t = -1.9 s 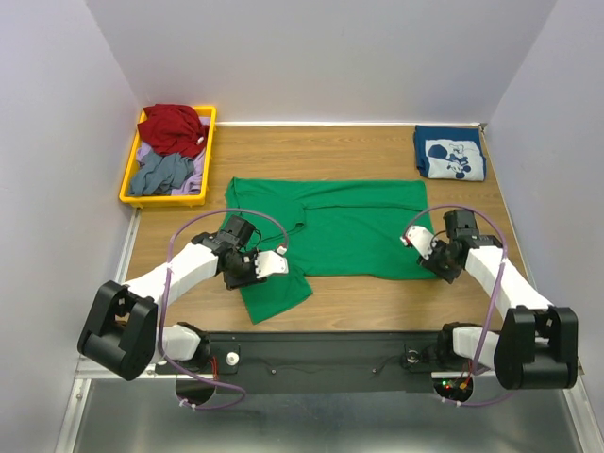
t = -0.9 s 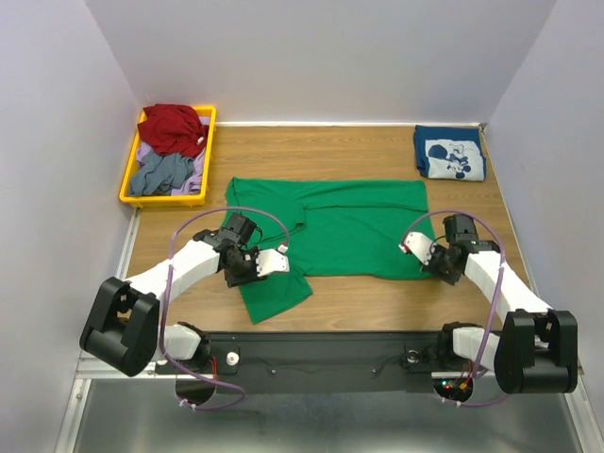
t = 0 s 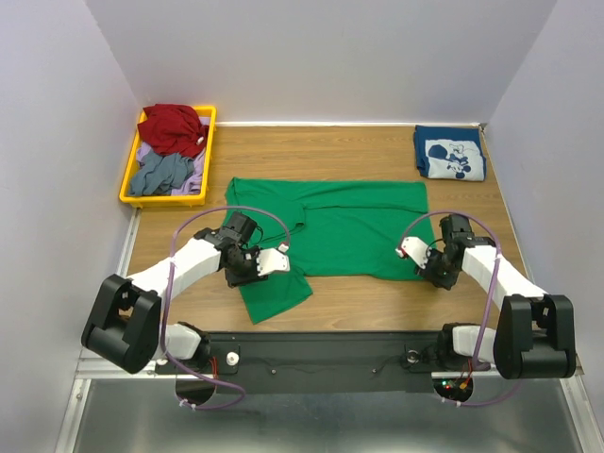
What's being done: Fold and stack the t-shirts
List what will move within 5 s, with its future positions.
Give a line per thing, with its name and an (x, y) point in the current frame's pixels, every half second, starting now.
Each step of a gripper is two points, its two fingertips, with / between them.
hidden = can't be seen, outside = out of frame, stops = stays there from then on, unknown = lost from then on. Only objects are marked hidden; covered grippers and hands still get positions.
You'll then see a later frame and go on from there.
green t-shirt: (322, 234) (322, 234) (322, 234) (321, 236) (324, 226) (326, 219) (327, 216) (327, 215) (327, 215) (327, 215) (330, 236)
left gripper: (229, 287)/(239, 284) (232, 288)/(240, 286) (229, 292)/(233, 290) (222, 283)/(226, 281) (220, 246)/(224, 244) (222, 221)/(226, 220) (226, 213)/(230, 212) (225, 209)/(232, 208) (219, 206)/(231, 206) (224, 223)/(235, 225) (222, 251)/(233, 253)
right gripper: (436, 282)/(447, 289) (437, 280)/(448, 287) (445, 281)/(451, 285) (451, 269)/(456, 272) (449, 243)/(454, 244) (442, 225)/(446, 227) (435, 217)/(440, 218) (429, 210)/(436, 212) (425, 204)/(435, 206) (416, 219)/(425, 218) (423, 241)/(432, 240)

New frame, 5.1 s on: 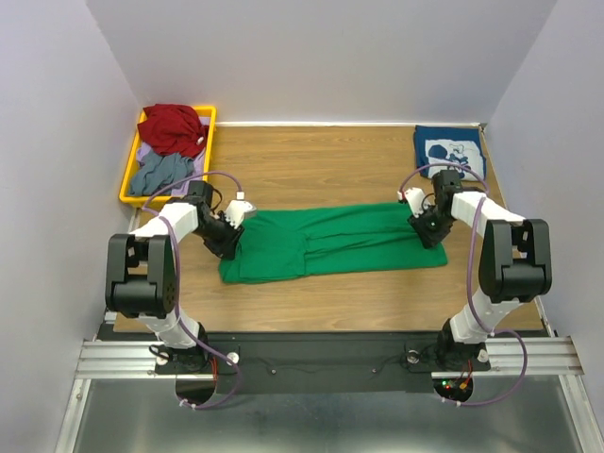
left gripper: (221, 257)/(232, 260) (220, 261)/(235, 260) (228, 274)/(243, 278) (229, 273)/(244, 276) (231, 271)/(244, 275) (238, 257)/(245, 259) (240, 236)/(244, 237) (237, 227)/(241, 228) (233, 230)/(237, 230) (235, 244)/(239, 244) (227, 243)/(236, 243)
right gripper: (425, 246)/(434, 245) (382, 222)/(395, 220) (313, 264)/(328, 256) (298, 273)/(316, 266) (295, 268)/(310, 263) (295, 257)/(303, 255) (298, 244)/(302, 244) (296, 237)/(301, 237) (295, 233)/(300, 233) (296, 233)/(301, 233) (300, 238)/(313, 237)

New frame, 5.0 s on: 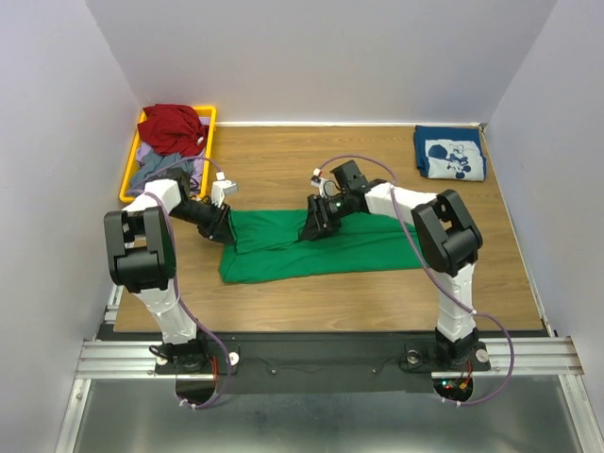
green t-shirt: (330, 242) (330, 242) (330, 242) (330, 242) (330, 242) (327, 233) (327, 238) (327, 240) (327, 237) (323, 223) (319, 227)
left gripper: (226, 243)/(236, 243) (255, 230)/(269, 229) (260, 235)/(272, 236) (250, 227)/(261, 228) (243, 234)/(252, 238) (259, 186)/(264, 189) (275, 165)/(281, 168) (265, 197)/(272, 200) (271, 183)/(278, 186) (279, 167)/(286, 169) (277, 172)/(285, 174)
right gripper: (300, 238)/(313, 237) (342, 229)/(355, 226) (356, 235)/(366, 231) (369, 211)/(380, 210) (382, 228)/(390, 225) (367, 247)/(375, 245) (368, 227)/(378, 224) (374, 263)/(381, 259) (360, 263)/(370, 258) (358, 261)/(367, 256) (350, 279)/(359, 274)

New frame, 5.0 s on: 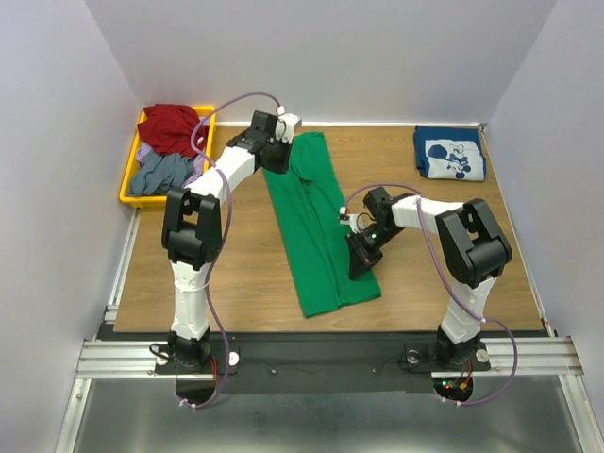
green t-shirt: (319, 227) (320, 225) (319, 210) (318, 210) (315, 210) (313, 210) (313, 210) (313, 210) (313, 210) (313, 229) (312, 225)
left gripper: (277, 172)/(285, 174) (280, 180)/(288, 182) (284, 169)/(292, 171) (279, 186)/(291, 201) (267, 206)/(282, 244) (266, 232)/(277, 279) (284, 272)/(280, 297) (292, 283)/(283, 298) (291, 287)/(286, 295) (291, 309)/(288, 314) (286, 288)/(284, 294)
right gripper: (351, 279)/(360, 275) (340, 277)/(351, 271) (339, 265)/(349, 260) (342, 262)/(353, 263) (347, 251)/(359, 265) (352, 251)/(363, 276) (353, 272)/(361, 302) (351, 283)/(358, 300) (353, 288)/(356, 296) (356, 308)/(359, 313) (353, 293)/(356, 299)

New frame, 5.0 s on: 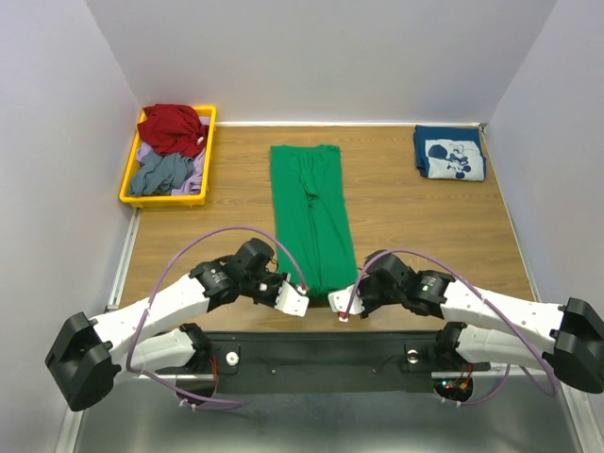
green t-shirt: (312, 226) (312, 217) (311, 207) (311, 203) (311, 201) (311, 201) (311, 201) (312, 213) (312, 221) stops
left gripper: (286, 290)/(284, 295) (283, 264)/(282, 269) (280, 229)/(278, 234) (280, 211)/(278, 215) (280, 200)/(278, 205) (280, 191)/(278, 201) (288, 204)/(292, 215) (289, 227)/(295, 236) (282, 246)/(284, 259) (284, 274)/(284, 297) (289, 276)/(287, 292)
right gripper: (353, 295)/(356, 301) (351, 265)/(354, 270) (347, 231)/(350, 236) (344, 215)/(347, 220) (342, 202)/(345, 208) (340, 191)/(346, 201) (338, 204)/(335, 214) (340, 231)/(333, 241) (350, 251)/(351, 266) (355, 272)/(357, 297) (352, 276)/(356, 292)

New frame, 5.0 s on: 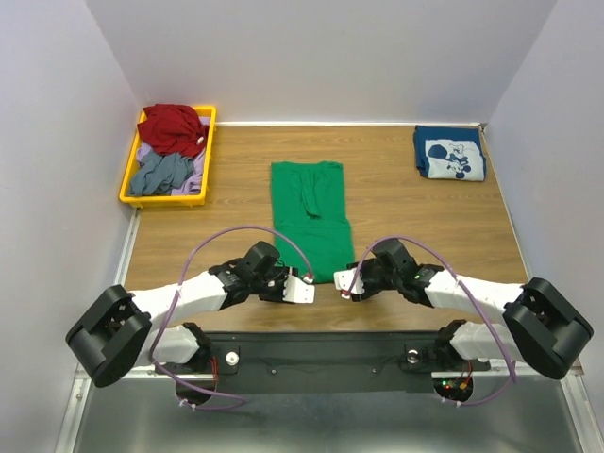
green t-shirt: (311, 223) (313, 226) (311, 256) (311, 260) (311, 257) (310, 270) (310, 275) (311, 277) (311, 277) (311, 275) (311, 271)
left gripper: (290, 277)/(287, 292) (288, 280)/(286, 286) (275, 291)/(272, 296) (274, 240)/(272, 245) (278, 235)/(281, 238) (274, 255)/(277, 260) (274, 245)/(272, 256) (295, 252)/(293, 263) (308, 258)/(306, 267) (309, 252)/(307, 259) (308, 240)/(306, 246)
right gripper: (352, 277)/(356, 292) (355, 280)/(357, 286) (369, 282)/(372, 288) (357, 254)/(360, 260) (350, 253)/(354, 256) (345, 264)/(350, 266) (339, 246)/(353, 248) (328, 231)/(341, 239) (321, 230)/(333, 237) (321, 229)/(333, 236) (324, 225)/(335, 235)

